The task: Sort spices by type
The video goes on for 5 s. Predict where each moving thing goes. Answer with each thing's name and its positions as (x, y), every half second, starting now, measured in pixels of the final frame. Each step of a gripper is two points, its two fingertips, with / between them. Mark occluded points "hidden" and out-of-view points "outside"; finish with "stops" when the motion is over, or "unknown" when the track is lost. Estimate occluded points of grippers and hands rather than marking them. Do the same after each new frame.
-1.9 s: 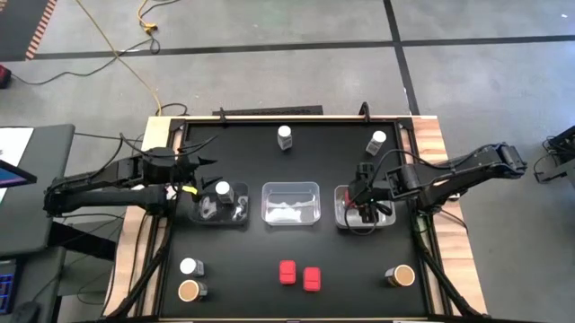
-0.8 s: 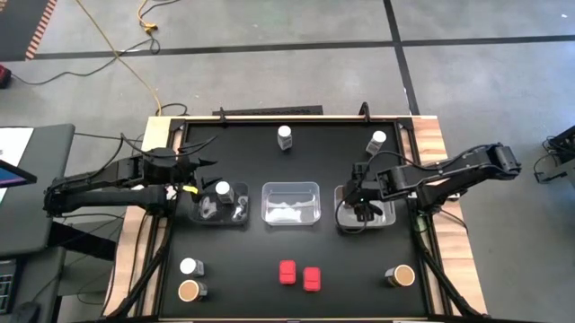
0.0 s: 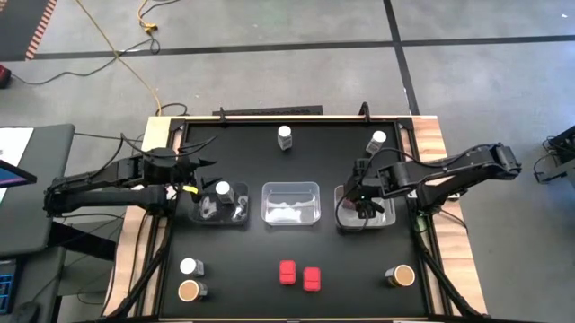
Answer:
robot's right gripper: (351, 201)/(350, 179) (355, 204)/(356, 182) (362, 206)/(362, 184) (361, 205)/(362, 184) (361, 203)/(362, 182) (363, 203)/(365, 181) (363, 195)/(367, 173) (362, 183)/(372, 163) (355, 176)/(368, 160) (360, 159)/(378, 148) (372, 150)/(389, 138)

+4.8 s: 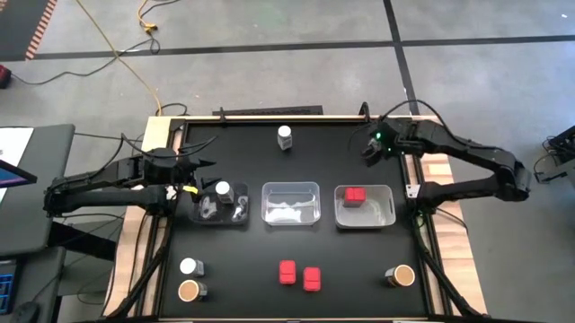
white-capped spice jar: (376, 143) (376, 143) (376, 143) (375, 143) (369, 143) (342, 143) (315, 143) (296, 156) (292, 162) stops
robot's right gripper: (368, 151)/(387, 142) (377, 148)/(393, 135) (373, 145)/(387, 130) (375, 145)/(385, 132) (372, 149)/(380, 138) (364, 147)/(370, 138) (318, 145)/(323, 134) (293, 161)/(296, 150) (292, 169)/(294, 157) (290, 169)/(293, 153) (306, 156)/(314, 140)

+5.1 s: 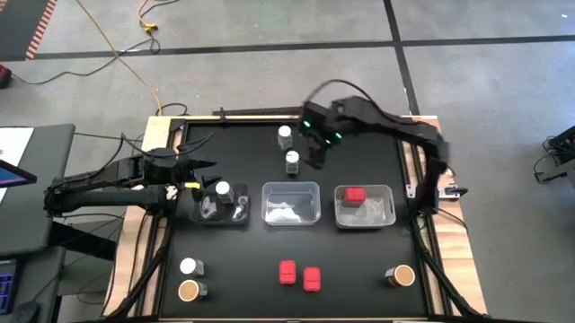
robot's left gripper: (217, 165)/(221, 178) (223, 162)/(228, 176) (248, 157)/(253, 171) (263, 140)/(270, 154) (273, 145)/(278, 160) (292, 145)/(294, 160) (298, 149)/(298, 164) (297, 157)/(297, 171) (297, 157)/(297, 171) (299, 152)/(300, 166) (303, 149)/(305, 163)
robot's right gripper: (313, 156)/(323, 139) (346, 187)/(359, 175) (358, 190)/(369, 178) (357, 181)/(365, 165) stops

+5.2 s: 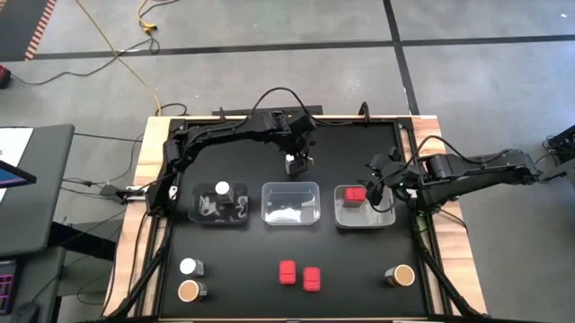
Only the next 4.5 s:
robot's left gripper: (303, 149)/(306, 163) (303, 148)/(307, 164) (302, 147)/(305, 164) (298, 155)/(301, 171) (293, 158)/(295, 174) (293, 159)/(295, 172) (293, 160)/(295, 171) (292, 158)/(294, 168) (296, 152)/(298, 162) (286, 148)/(287, 160)
robot's right gripper: (357, 181)/(366, 165) (357, 181)/(366, 165) (357, 181)/(366, 165) (357, 181)/(366, 165) (358, 179)/(367, 163) (358, 178)/(367, 163) (358, 178)/(367, 163) (354, 181)/(362, 165) (348, 195)/(352, 178) (340, 199)/(344, 182)

